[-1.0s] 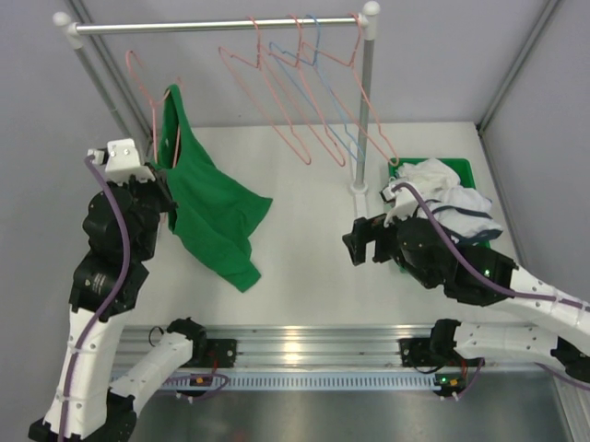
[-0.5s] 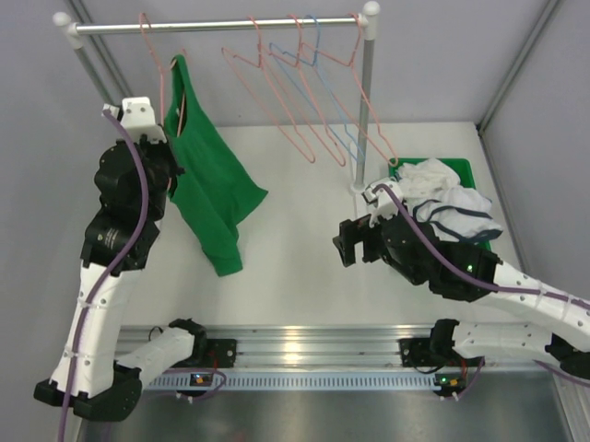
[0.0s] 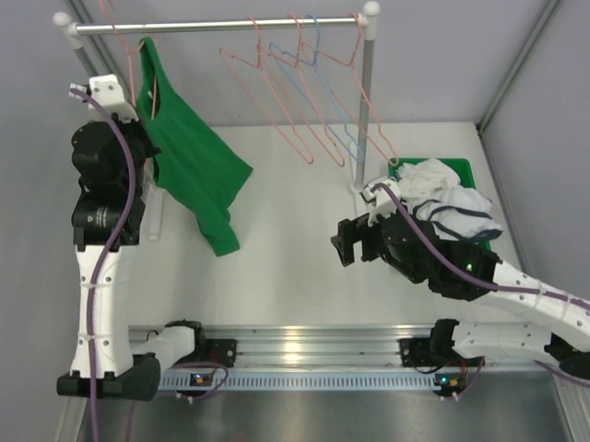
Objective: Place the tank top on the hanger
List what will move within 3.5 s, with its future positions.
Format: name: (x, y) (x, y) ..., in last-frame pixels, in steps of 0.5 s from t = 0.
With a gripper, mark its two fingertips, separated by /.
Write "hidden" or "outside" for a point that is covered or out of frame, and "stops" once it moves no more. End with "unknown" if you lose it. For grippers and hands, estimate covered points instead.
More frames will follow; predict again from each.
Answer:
green tank top: (192, 156) (174, 159) (169, 165) (168, 167) (166, 169) (161, 166) stops
pink hanger: (140, 82) (129, 90) (125, 104) (123, 105) (118, 103) stops
robot's left gripper: (135, 120)/(138, 119) (123, 121)/(126, 120) (125, 135)/(127, 134) (119, 137)/(125, 134) (105, 139)/(121, 132) (85, 139)/(106, 127) (179, 115)/(202, 110) (262, 232)/(282, 235)
robot's right gripper: (333, 237)/(366, 220) (332, 237)/(365, 221) (332, 238)/(365, 221) (332, 239)/(364, 222) (331, 241)/(363, 223) (334, 241)/(365, 224) (336, 244)/(367, 227) (345, 254)/(377, 239)

